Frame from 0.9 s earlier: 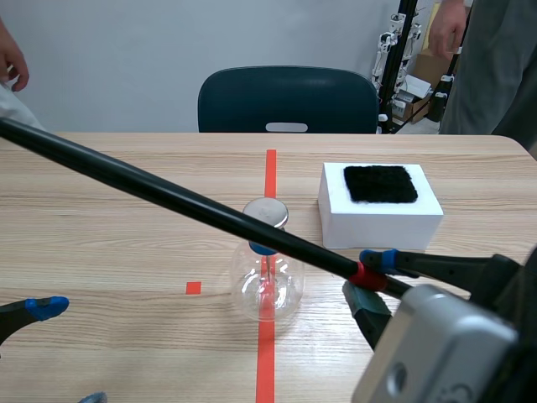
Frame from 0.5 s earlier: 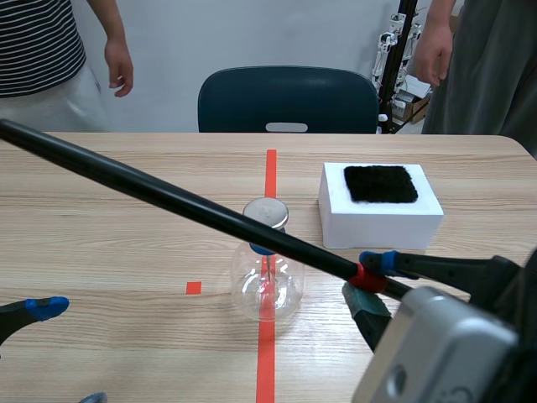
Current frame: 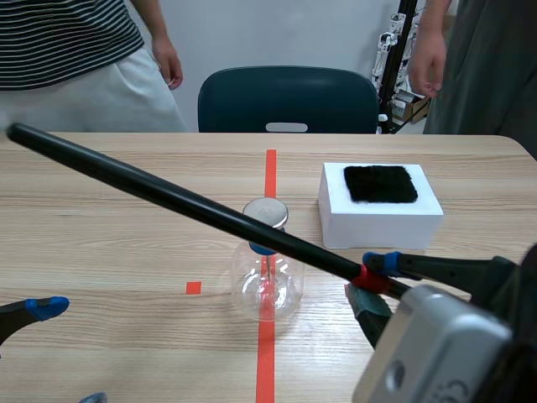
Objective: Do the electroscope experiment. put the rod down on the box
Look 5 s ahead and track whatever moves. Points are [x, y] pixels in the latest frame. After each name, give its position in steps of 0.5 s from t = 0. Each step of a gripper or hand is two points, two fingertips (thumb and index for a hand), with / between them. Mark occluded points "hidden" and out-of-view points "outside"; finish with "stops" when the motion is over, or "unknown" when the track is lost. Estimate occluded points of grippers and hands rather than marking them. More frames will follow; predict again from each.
black rod with red band: [245, 228] [312, 227] [450, 194] [529, 184] [523, 209] [516, 234] [500, 248] [488, 257] [487, 263] [472, 268] [481, 261]
right gripper: [349, 286]/[365, 259] [384, 300]/[403, 275] outside outside outside [523, 271]/[535, 265] [508, 278]/[524, 273] [495, 284]/[513, 279] [492, 288]/[510, 283] [485, 292]/[506, 286] [459, 293]/[532, 289]
hand of person in striped shirt on the left: outside [59, 80]/[52, 106] [128, 76]/[122, 97] [149, 73]/[142, 92] [97, 73]/[89, 92] [45, 72]/[35, 93] outside outside outside outside outside
hand of person in striped shirt on the right: [167, 82]/[170, 88] [335, 51]/[347, 58] [377, 75]/[385, 84] [384, 86]/[391, 96] [340, 77]/[348, 87] [297, 69]/[304, 79] [232, 80]/[238, 90] [170, 91]/[176, 102] [120, 95]/[129, 108] [72, 101]/[81, 107] [61, 91]/[69, 97]
hand of person in green trousers on the left: [438, 89]/[434, 97] [432, 90]/[426, 94] [476, 98]/[463, 103] [502, 96]/[487, 101] [499, 78]/[489, 83] [496, 61]/[490, 65] [502, 52]/[499, 57] [507, 49]/[505, 55] [507, 51]/[503, 58] [503, 55]/[498, 60] [511, 58]/[508, 65]

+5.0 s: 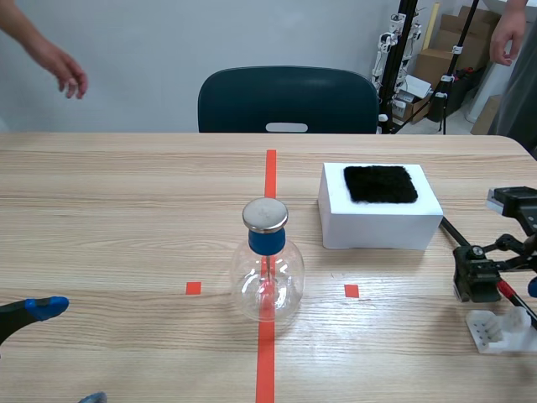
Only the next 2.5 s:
right gripper: [459, 293]/[532, 289] [456, 295]/[533, 290] [456, 294]/[532, 290] [459, 262]/[534, 259] [456, 177]/[535, 177] [449, 124]/[535, 126]
hand of person in green trousers on the left: [511, 58]/[508, 65] [506, 65]/[502, 71] [481, 65]/[478, 72] [437, 60]/[434, 68] [388, 39]/[383, 47] [368, 23]/[360, 30]

